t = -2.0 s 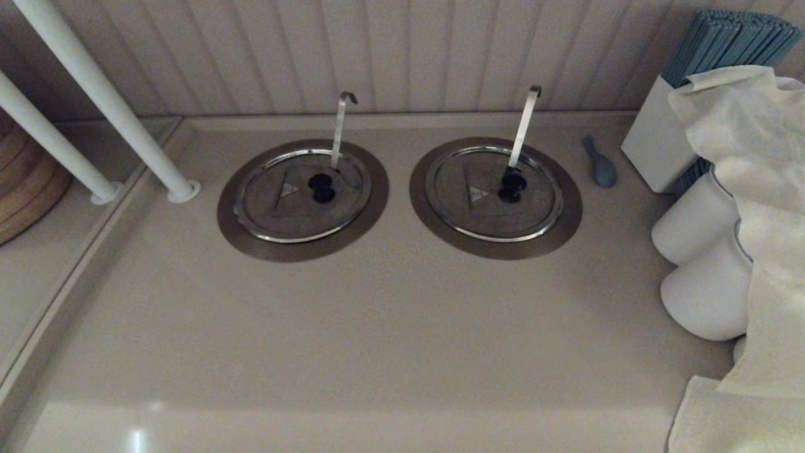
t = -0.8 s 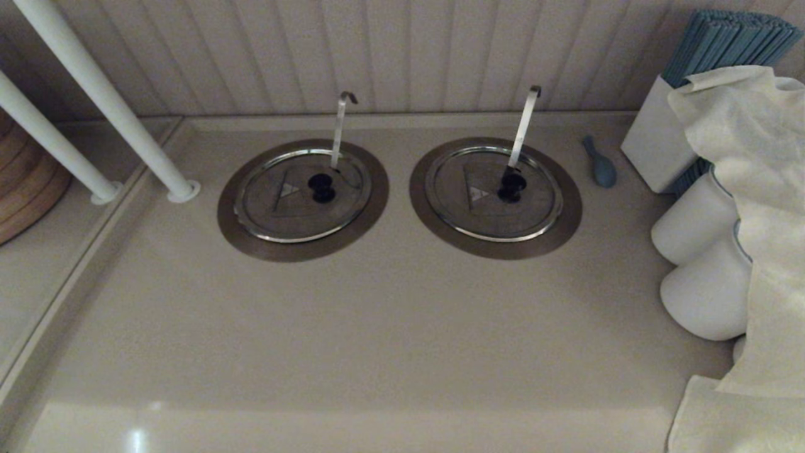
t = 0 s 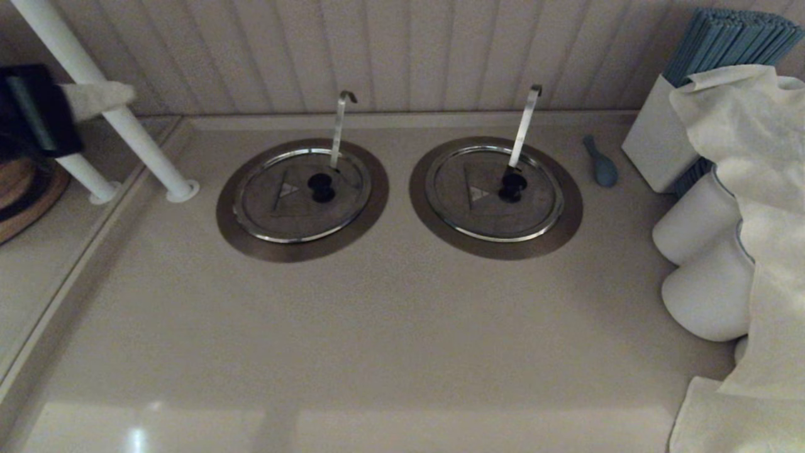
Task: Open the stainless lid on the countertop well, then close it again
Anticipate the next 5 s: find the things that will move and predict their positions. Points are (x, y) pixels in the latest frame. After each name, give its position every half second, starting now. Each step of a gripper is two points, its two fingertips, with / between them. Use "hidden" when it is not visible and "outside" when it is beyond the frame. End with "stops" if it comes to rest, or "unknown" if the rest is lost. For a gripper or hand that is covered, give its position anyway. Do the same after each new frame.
robot's left gripper: (134, 97)/(137, 97) (277, 161)/(279, 161) (294, 177)/(328, 175) (300, 185)/(349, 183) (299, 192)/(352, 189) (297, 191)/(350, 185) (297, 188)/(349, 178) (298, 185)/(349, 174) (292, 180)/(343, 168) (285, 177)/(336, 164) (281, 175)/(332, 160)

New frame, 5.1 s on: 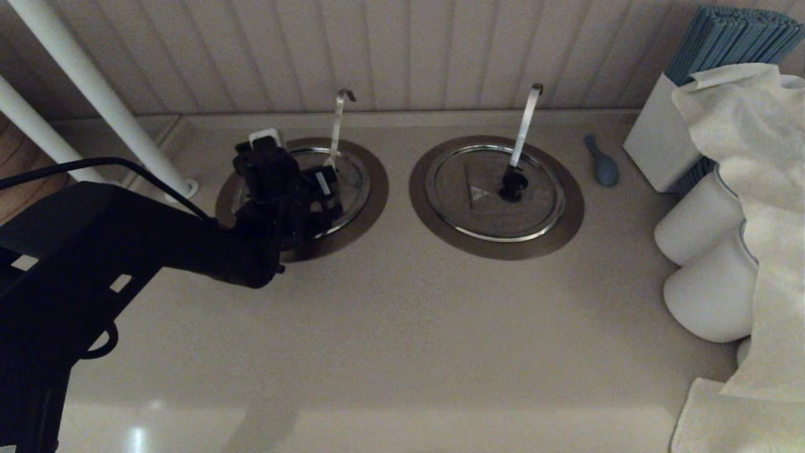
robot's left gripper: (281, 174)/(332, 160) (280, 172)/(331, 157) (285, 176)/(336, 162) (289, 180)/(339, 167) (291, 183)/(344, 174) (293, 183)/(346, 177) (284, 176)/(337, 169) (281, 175)/(334, 167) (273, 170)/(327, 162) (284, 176)/(338, 168) (289, 183)/(343, 176)

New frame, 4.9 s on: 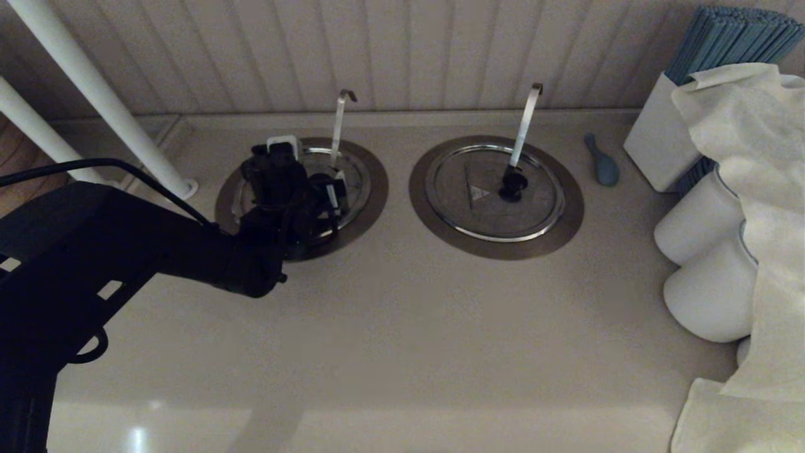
stainless hinged lid with black knob: (306, 190) (306, 190) (304, 188) (303, 185) (301, 183) (297, 180) (293, 177) (286, 175) (278, 172) (270, 170) (261, 168)
robot's left gripper: (288, 180)/(342, 173) (290, 185)/(343, 179) (279, 180)/(332, 173) (272, 174)/(327, 166) (263, 167)/(318, 158) (251, 162)/(308, 152) (238, 156)/(296, 145) (225, 153)/(283, 141) (207, 151)/(265, 138) (186, 150)/(245, 137) (157, 143)/(218, 129)

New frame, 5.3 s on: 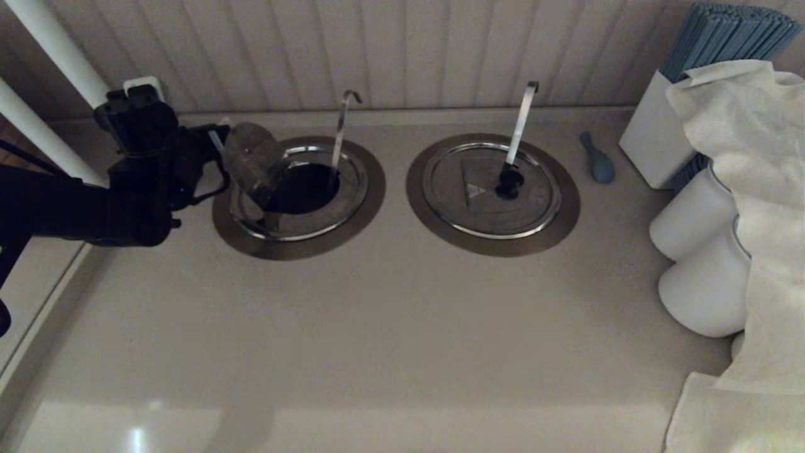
robot's left gripper: (152, 137)/(213, 122) (143, 129)/(208, 118) (126, 104)/(198, 100) (122, 99)/(195, 95) (216, 143)/(269, 123) (248, 159)/(297, 133) (270, 155)/(319, 142) (307, 147)/(354, 139) (323, 146)/(367, 139) (326, 149)/(369, 141) (331, 150)/(375, 143)

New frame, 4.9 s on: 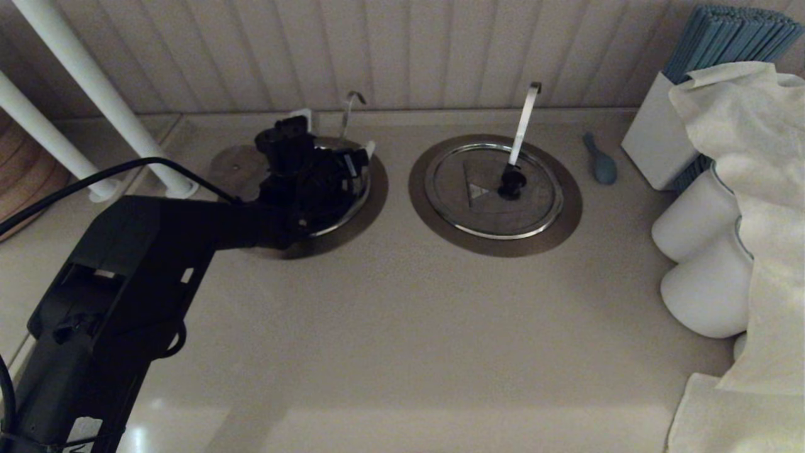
steel ladle with hooked handle: (342, 141) (341, 140) (337, 138) (318, 125) (299, 111) (295, 109) (292, 108) (281, 115) (273, 107) (291, 111) (287, 116)
robot's left gripper: (331, 150)/(374, 143) (333, 149)/(370, 142) (348, 145)/(352, 144) (344, 135)/(347, 135) (311, 105)/(314, 104) (305, 101)/(308, 100) (306, 106)/(309, 105) (296, 118)/(299, 117) (277, 99)/(281, 98) (303, 107)/(306, 107) (309, 115)/(312, 114)

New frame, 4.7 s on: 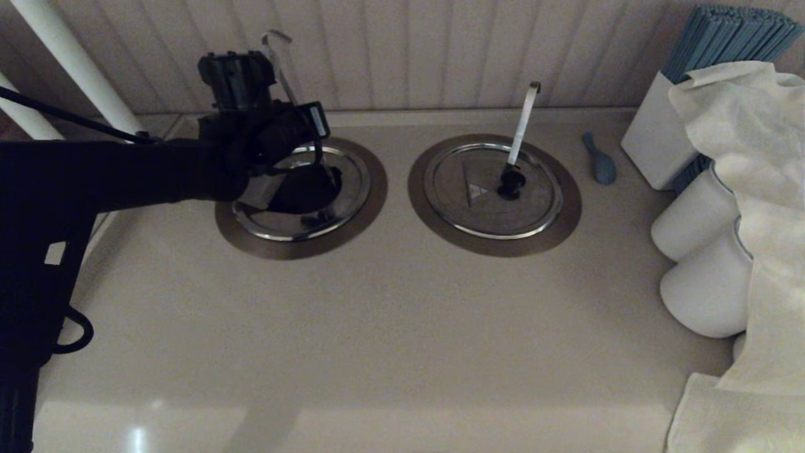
steel ladle with hooked handle: (298, 112) (282, 118) (283, 116) (291, 110) (276, 115) (269, 112) (270, 111) (272, 113) (274, 115) (285, 121) (301, 128)
robot's left gripper: (308, 110)/(311, 110) (299, 121)/(302, 121) (279, 113)/(282, 113) (297, 107)/(300, 106) (284, 116)/(287, 115) (280, 112)/(283, 111) (291, 108)/(294, 108) (309, 122)/(312, 121) (291, 123)/(294, 123) (280, 111)/(284, 110) (310, 126)/(313, 125)

